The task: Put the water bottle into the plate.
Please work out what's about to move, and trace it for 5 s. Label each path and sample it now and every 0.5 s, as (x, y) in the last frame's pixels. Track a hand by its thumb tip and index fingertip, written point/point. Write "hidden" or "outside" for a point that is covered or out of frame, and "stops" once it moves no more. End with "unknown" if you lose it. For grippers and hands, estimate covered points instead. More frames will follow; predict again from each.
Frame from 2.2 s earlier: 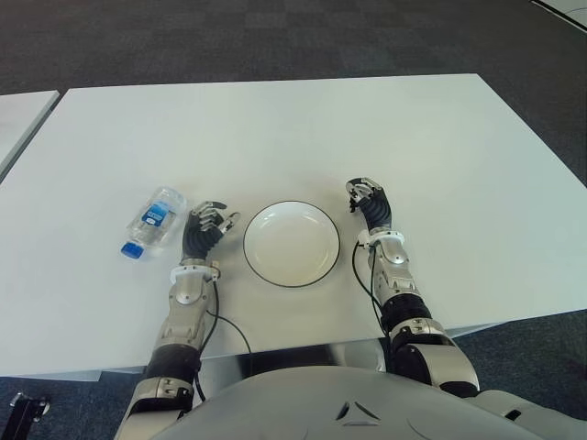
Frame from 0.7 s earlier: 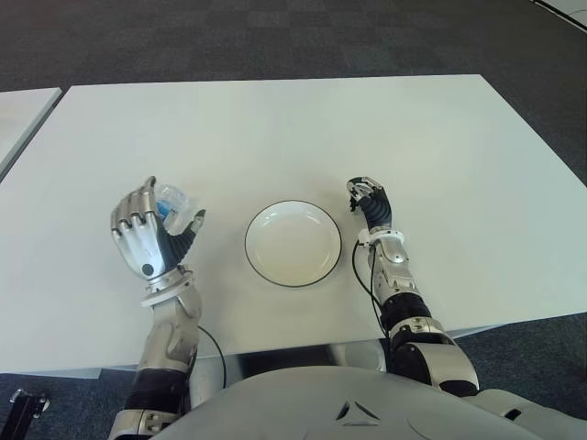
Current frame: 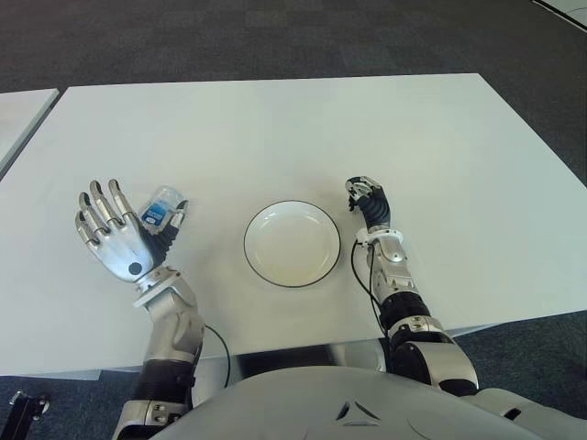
clear water bottle with blue cap and label: (153, 221) (153, 221) (158, 214) (156, 207) (155, 200) (157, 196) (162, 196) (162, 197) (162, 197) (162, 196) (168, 196)
left robot hand: (185, 201)/(113, 181) (174, 205)/(112, 185) (177, 206)/(124, 187) (178, 206)/(129, 183) (180, 206)/(134, 179) (181, 205)/(141, 180) (184, 205)/(147, 185) (186, 206)/(149, 187) (185, 206)/(149, 187) (185, 204)/(148, 189) (191, 203)/(155, 191)

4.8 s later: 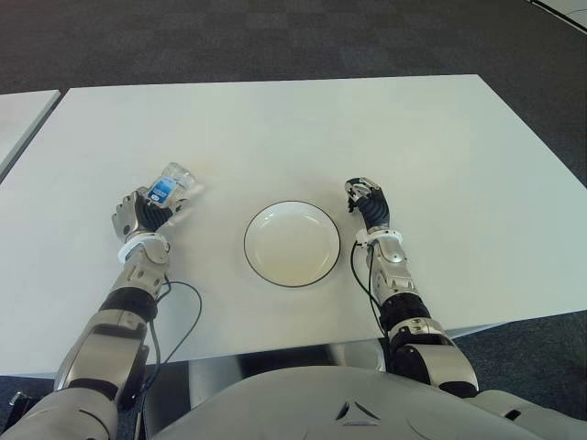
clear water bottle with blue cap and label: (162, 194) (175, 199) (188, 182) (216, 163) (251, 165) (288, 189) (297, 213) (300, 226) (300, 228) (299, 226) (293, 220)
left robot hand: (186, 200)/(150, 190) (198, 207)/(163, 194) (214, 193)/(178, 174) (241, 179)/(207, 150) (274, 185)/(245, 150) (303, 212)/(282, 171) (308, 234)/(295, 195) (306, 245)/(298, 205) (303, 247)/(298, 205) (301, 245)/(306, 195) (299, 239)/(299, 186)

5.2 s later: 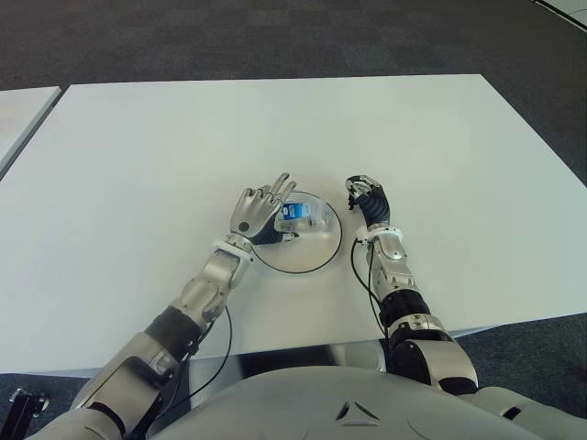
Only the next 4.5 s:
left robot hand: (298, 236)/(294, 182) (302, 230)/(291, 175) (306, 224)/(287, 167) (306, 215)/(278, 158) (294, 200)/(256, 147) (261, 187)/(217, 147) (222, 194)/(186, 168) (215, 201)/(187, 182) (215, 208)/(197, 193) (216, 214)/(205, 203)

